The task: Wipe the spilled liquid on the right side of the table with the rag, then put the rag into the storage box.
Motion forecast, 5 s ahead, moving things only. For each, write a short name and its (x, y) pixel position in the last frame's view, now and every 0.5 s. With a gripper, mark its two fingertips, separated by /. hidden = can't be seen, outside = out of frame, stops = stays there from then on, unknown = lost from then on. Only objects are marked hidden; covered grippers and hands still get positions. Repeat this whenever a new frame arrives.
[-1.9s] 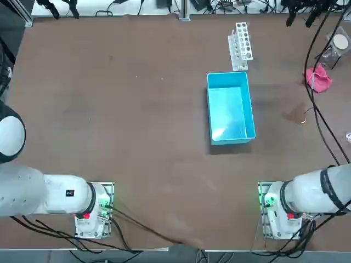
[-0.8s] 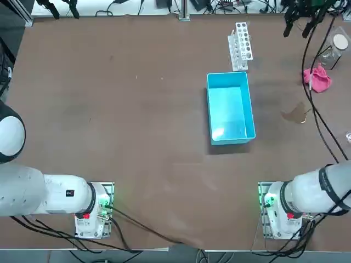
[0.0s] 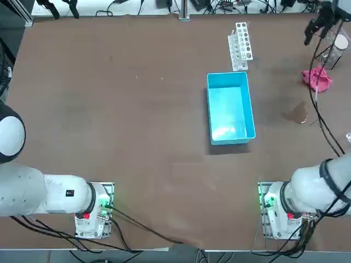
pink rag: (318, 79) (318, 79) (318, 79) (318, 79) (318, 79) (318, 79) (318, 79) (318, 79) (318, 78) (319, 74) (323, 69)
right gripper: (306, 44)/(322, 38) (315, 65)/(328, 60) (315, 71)/(327, 67) (315, 77)/(326, 73) (314, 80)/(325, 77) (314, 81)/(324, 78) (315, 81)/(323, 78) (317, 80)/(321, 79) (319, 78)/(322, 77) (325, 70)/(327, 70) (334, 58)/(336, 58)

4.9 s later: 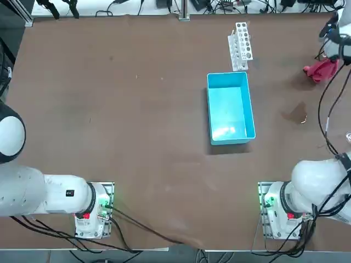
pink rag: (322, 70) (326, 69) (326, 70) (317, 77) (313, 90) (309, 105) (303, 118) (294, 121) (289, 119) (287, 113) (285, 99)
right gripper: (332, 60)/(335, 60) (338, 52)/(340, 52) (339, 50)/(341, 50) (326, 68)/(328, 69) (316, 95)/(319, 96) (306, 116)/(308, 117) (293, 126)/(295, 127) (278, 129)/(281, 129) (268, 120)/(270, 121) (264, 100)/(266, 101) (269, 75)/(272, 75)

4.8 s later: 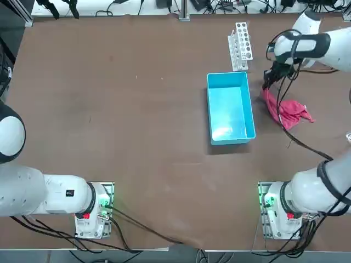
pink rag: (286, 110) (284, 88) (282, 67) (282, 61) (283, 61) (284, 60) (287, 78) (289, 96) (293, 109) (299, 117) (305, 124)
right gripper: (263, 89)/(265, 89) (276, 61)/(278, 62) (288, 33)/(290, 34) (291, 38)/(293, 38) (291, 52)/(293, 53) (290, 67)/(292, 68) (294, 91)/(296, 91) (298, 114)/(300, 115) (304, 129)/(306, 129) (313, 134)/(315, 134) (321, 139)/(324, 139)

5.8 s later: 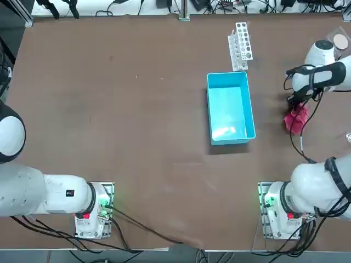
pink rag: (297, 118) (292, 108) (287, 97) (283, 82) (279, 65) (285, 48) (302, 43) (306, 47) (287, 53) (267, 63) (247, 73)
right gripper: (292, 109)/(294, 109) (282, 88)/(284, 88) (274, 65)/(276, 65) (277, 45)/(279, 46) (285, 27)/(287, 27) (304, 14)/(307, 15) (328, 8)/(330, 9) (329, 4)/(332, 5) (306, 8)/(309, 9) (283, 21)/(286, 22) (260, 35)/(263, 35)

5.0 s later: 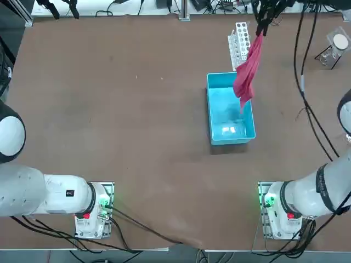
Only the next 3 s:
pink rag: (247, 73) (237, 82) (230, 90) (225, 97) stops
right gripper: (260, 35)/(263, 35) (246, 56)/(250, 56) (238, 67)/(245, 67) (235, 66)/(250, 66) (248, 51)/(265, 51) (269, 31)/(287, 32) (290, 19)/(309, 18)

